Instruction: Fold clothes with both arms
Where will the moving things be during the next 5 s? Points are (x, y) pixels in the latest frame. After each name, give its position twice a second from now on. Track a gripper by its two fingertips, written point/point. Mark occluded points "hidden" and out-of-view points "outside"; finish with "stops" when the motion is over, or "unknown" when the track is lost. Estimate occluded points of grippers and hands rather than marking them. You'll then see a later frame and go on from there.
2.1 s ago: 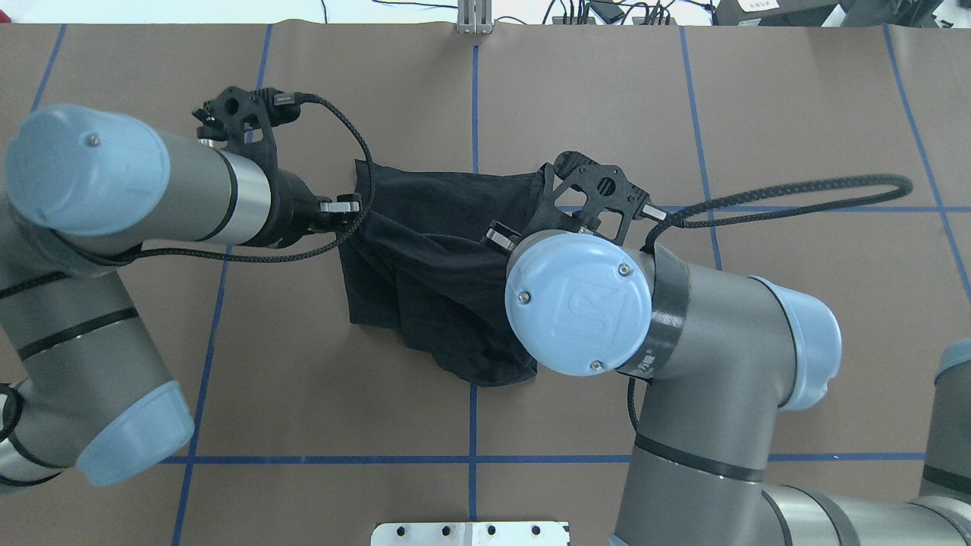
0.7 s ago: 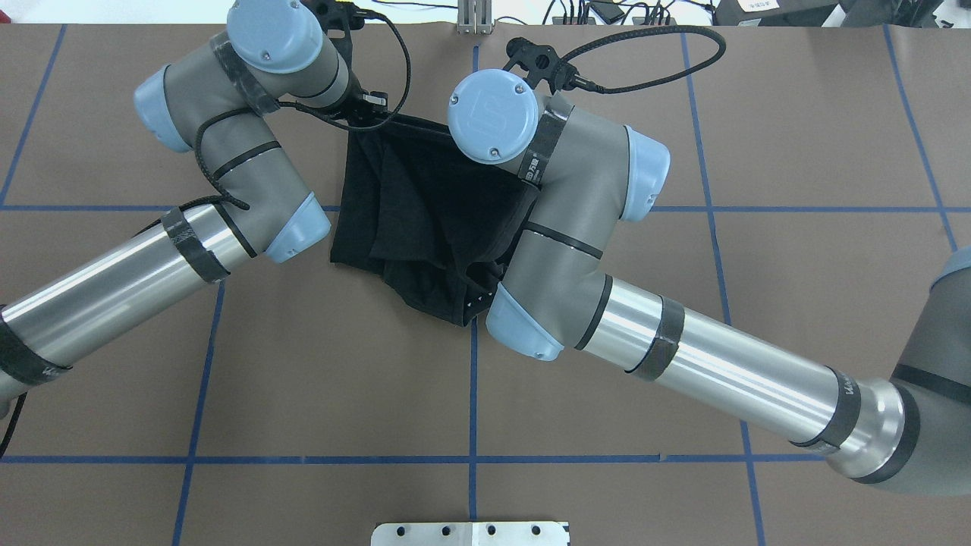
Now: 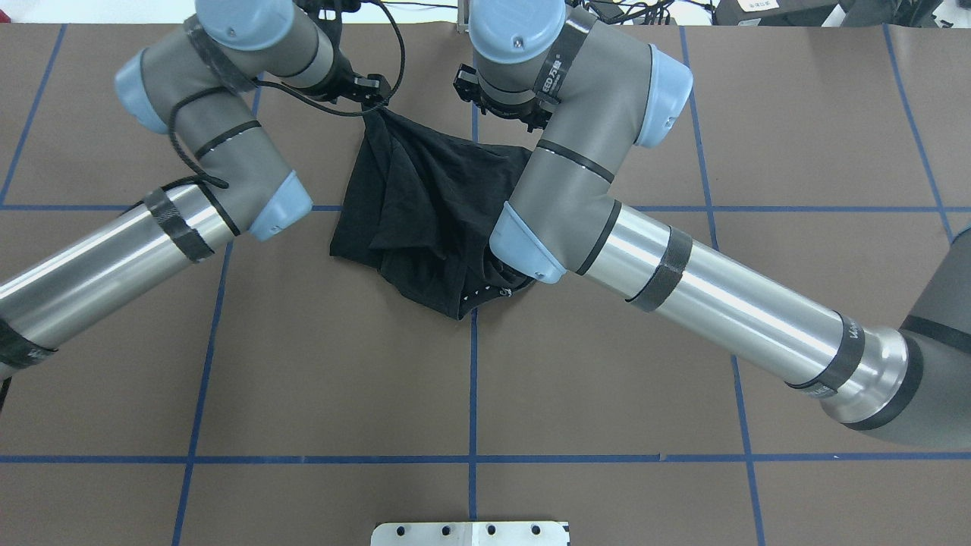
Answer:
robot's left gripper: (291, 93)/(342, 107) (193, 81)/(240, 105) (169, 77)/(215, 103) (165, 80)/(212, 105) (162, 81)/(209, 106) (160, 80)/(207, 105) stops
robot's right gripper: (468, 116)/(524, 134) (423, 154)/(482, 168) (383, 168)/(437, 175) (365, 216)/(412, 204) (367, 234)/(406, 216) (365, 243)/(401, 224) (369, 242)/(403, 225) (363, 243)/(396, 226) (363, 251)/(392, 236) (374, 247)/(396, 235) (387, 226)/(389, 225)

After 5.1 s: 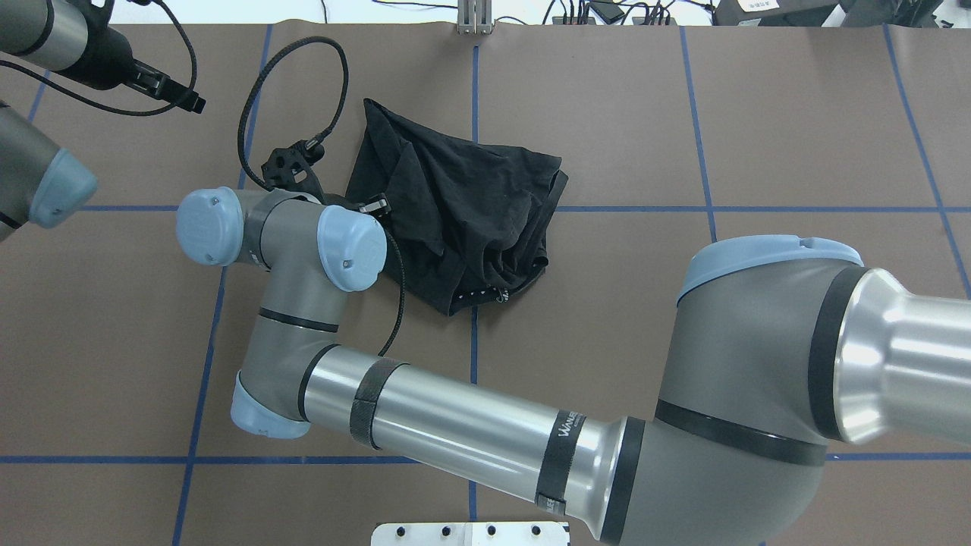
black garment: (448, 209) (450, 206) (467, 186) (481, 176) stops
robot's left gripper: (153, 82)/(201, 106) (153, 82)/(201, 107) (153, 82)/(202, 106) (149, 88)/(197, 111) (147, 87)/(196, 111) (96, 82)/(152, 108) outside/(7, 105) outside outside outside outside
robot's right gripper: (385, 221)/(387, 220) (412, 184)/(415, 183) (516, 123)/(518, 122) (547, 121)/(553, 117) (537, 112)/(585, 91) (593, 65)/(654, 48) (764, 93)/(826, 77) (914, 153)/outside outside outside outside

